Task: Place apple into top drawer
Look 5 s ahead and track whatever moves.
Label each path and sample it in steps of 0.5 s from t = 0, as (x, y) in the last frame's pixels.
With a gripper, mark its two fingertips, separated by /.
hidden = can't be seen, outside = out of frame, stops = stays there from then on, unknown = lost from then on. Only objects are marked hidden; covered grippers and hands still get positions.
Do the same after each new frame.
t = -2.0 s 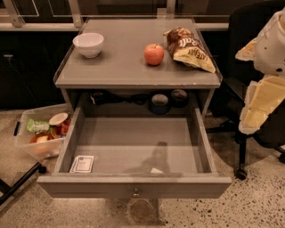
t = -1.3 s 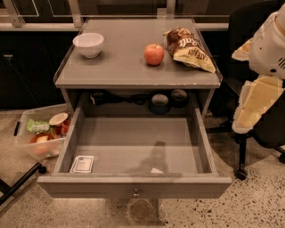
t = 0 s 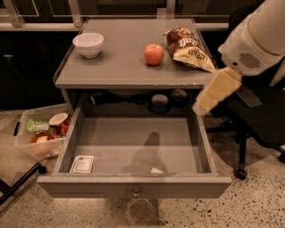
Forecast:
robot gripper: (199, 111)/(219, 49) (170, 79)/(197, 35) (159, 68)/(189, 29) (155, 68)/(185, 30) (143, 68)/(172, 31) (132, 67)/(160, 32) (120, 67)/(147, 32) (115, 66)/(141, 32) (116, 64)/(140, 32) (120, 62)/(142, 32) (127, 61)/(147, 31)

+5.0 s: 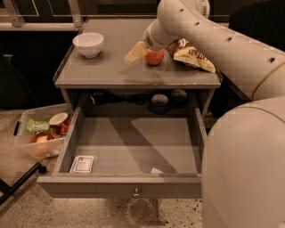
red apple: (154, 54) (154, 54) (154, 54) (154, 54) (155, 52) (163, 53) (170, 55) (182, 76) (193, 99) (190, 109) (181, 119)
robot gripper: (127, 61)/(147, 31) (131, 63)/(150, 34) (134, 66)/(152, 37) (141, 65)/(153, 40) (147, 60)/(155, 42) (154, 63)/(163, 43) (162, 65)/(171, 44) (175, 88)/(184, 63) (185, 112)/(196, 87) (184, 120)/(194, 96) (175, 131)/(183, 106)

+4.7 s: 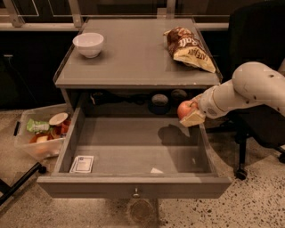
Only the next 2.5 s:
red apple: (189, 112) (177, 122) (161, 132) (145, 140) (133, 145) (124, 146)
robot gripper: (183, 123)/(193, 99) (172, 135)/(178, 109) (157, 146)/(161, 118) (143, 154)/(144, 126) (131, 159)/(131, 131) (124, 160)/(123, 132)

